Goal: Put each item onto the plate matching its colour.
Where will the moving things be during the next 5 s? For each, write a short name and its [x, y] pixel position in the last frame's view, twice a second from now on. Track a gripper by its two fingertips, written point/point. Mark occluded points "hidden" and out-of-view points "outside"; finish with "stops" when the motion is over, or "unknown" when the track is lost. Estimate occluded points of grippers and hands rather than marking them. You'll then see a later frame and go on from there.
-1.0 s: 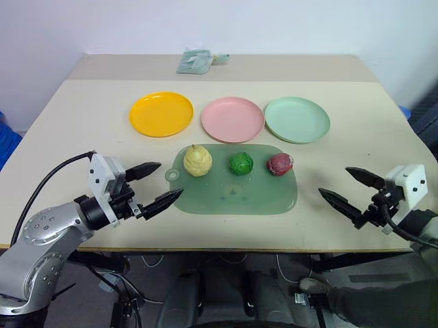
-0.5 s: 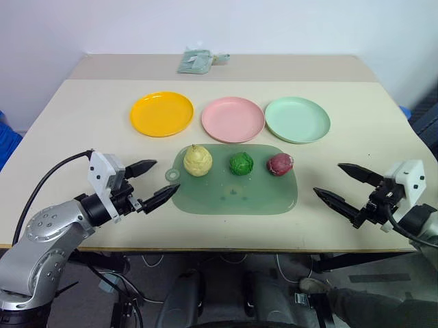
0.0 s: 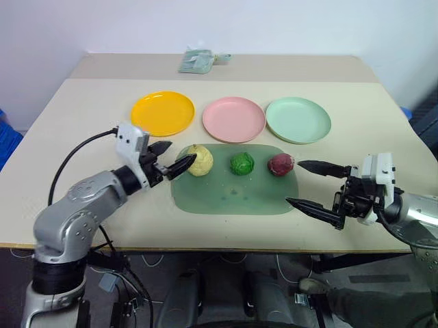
pale yellow pear: [198, 161] [198, 159] [159, 98] [157, 103] [156, 108] [155, 112] stops
purple-red onion: [281, 164] [281, 164] [281, 164] [279, 164] [278, 164] [277, 165] [256, 118] [233, 103] [218, 102] stops
small green cabbage: [242, 163] [242, 163] [242, 163] [241, 163] [240, 163] [240, 163] [240, 163] [238, 163] [236, 164] [239, 157] [254, 137]
left gripper: [172, 142]/[197, 154] [191, 148]/[207, 153] [149, 90]/[165, 90] [157, 113]/[171, 126] [165, 137]/[176, 162] [174, 154]/[184, 190] [173, 146]/[189, 180] [168, 145]/[188, 178] [163, 147]/[184, 179] [165, 147]/[184, 180] [166, 151]/[185, 185]
right gripper: [297, 163]/[285, 199] [296, 161]/[284, 197] [294, 142]/[275, 176] [287, 144]/[270, 174] [280, 146]/[265, 172] [272, 151]/[259, 172] [253, 106]/[239, 122] [241, 99]/[227, 116] [233, 125]/[220, 145] [231, 143]/[222, 159] [249, 124]/[240, 133]

